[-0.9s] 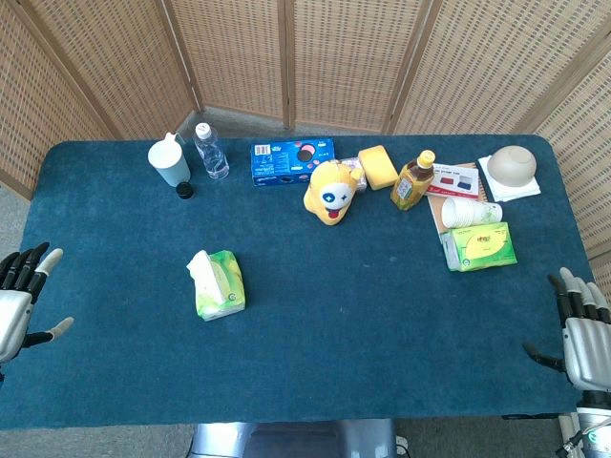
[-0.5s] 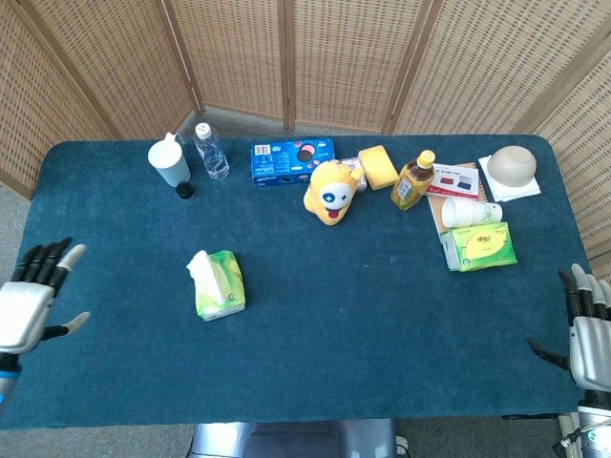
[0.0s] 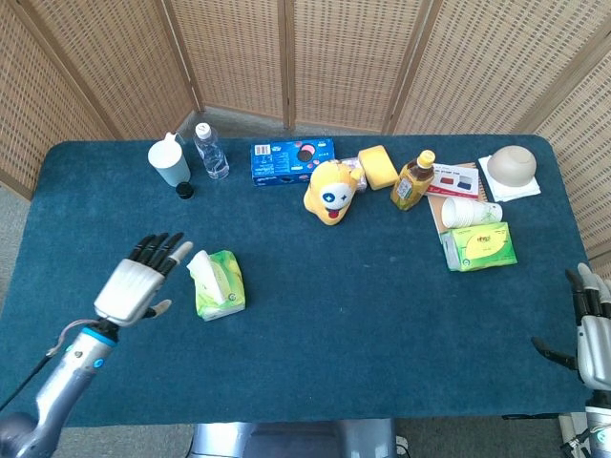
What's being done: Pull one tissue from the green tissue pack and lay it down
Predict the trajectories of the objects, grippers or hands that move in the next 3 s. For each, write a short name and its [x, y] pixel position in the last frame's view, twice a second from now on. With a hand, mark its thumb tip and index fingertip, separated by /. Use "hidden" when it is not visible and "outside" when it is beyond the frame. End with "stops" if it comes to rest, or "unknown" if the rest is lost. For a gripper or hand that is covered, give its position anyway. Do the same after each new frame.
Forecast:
white tissue: [207, 277] [207, 277] [211, 283] [202, 280] [210, 345] [158, 367] [154, 366]
left robot hand: [170, 302]/[191, 243] [202, 294]/[230, 240] [210, 287]/[223, 268] [200, 290]/[215, 270] [191, 356]/[202, 348] [142, 372]/[153, 365] [103, 379]/[136, 317]
right robot hand: [533, 339]/[567, 271] [531, 340]/[565, 271] [532, 340]/[566, 271] [529, 341]/[561, 272] [526, 341]/[558, 274] [523, 343]/[552, 276] [520, 345]/[548, 277]

